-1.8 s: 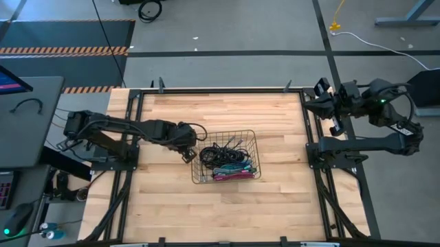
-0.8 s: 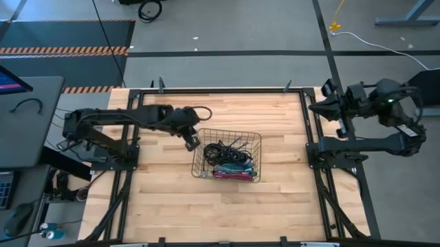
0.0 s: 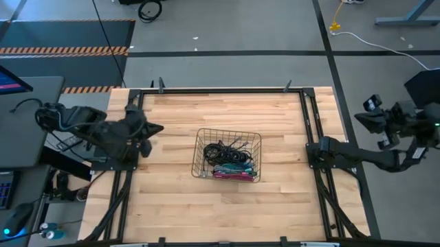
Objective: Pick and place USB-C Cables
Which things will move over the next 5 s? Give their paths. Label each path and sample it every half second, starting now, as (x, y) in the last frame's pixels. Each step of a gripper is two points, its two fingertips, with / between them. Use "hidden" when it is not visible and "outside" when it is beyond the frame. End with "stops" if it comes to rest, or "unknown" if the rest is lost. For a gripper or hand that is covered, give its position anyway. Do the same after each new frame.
robot's left gripper: (164, 128)/(164, 128) (161, 147)/(161, 147) (163, 161)/(163, 161) (171, 150)/(171, 150) (172, 140)/(172, 140) (172, 139)/(172, 139) (172, 138)/(172, 138) (174, 141)/(174, 141) (167, 143)/(167, 143) (174, 140)/(174, 140) (174, 138)/(175, 139)
robot's right gripper: (355, 116)/(355, 116) (357, 115)/(357, 115) (345, 116)/(345, 116) (335, 120)/(335, 120) (313, 137)/(313, 137) (285, 129)/(285, 129) (272, 135)/(272, 135) (271, 143)/(271, 143) (273, 140)/(273, 140) (272, 140)/(272, 140) (273, 134)/(273, 133)

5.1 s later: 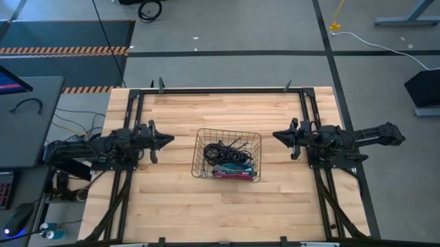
robot's right gripper: (273, 134)/(273, 133) (271, 148)/(271, 146) (274, 145)/(274, 143) (275, 149)/(275, 148) (275, 148)/(275, 147) (281, 142)/(281, 141) (275, 147)/(275, 146) (265, 155)/(265, 154) (258, 155)/(258, 154) (256, 150)/(256, 149) (261, 143)/(262, 142)

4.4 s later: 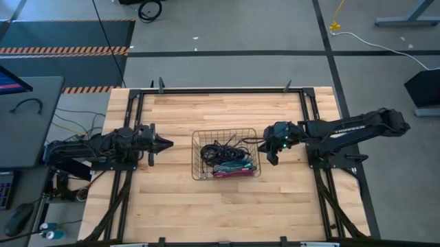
robot's right gripper: (257, 151)/(257, 150) (261, 143)/(262, 142) (262, 137)/(262, 136) (274, 137)/(274, 136) (271, 147)/(270, 146) (272, 147)/(272, 146) (280, 143)/(280, 142) (281, 147)/(281, 146) (277, 152)/(277, 150) stops

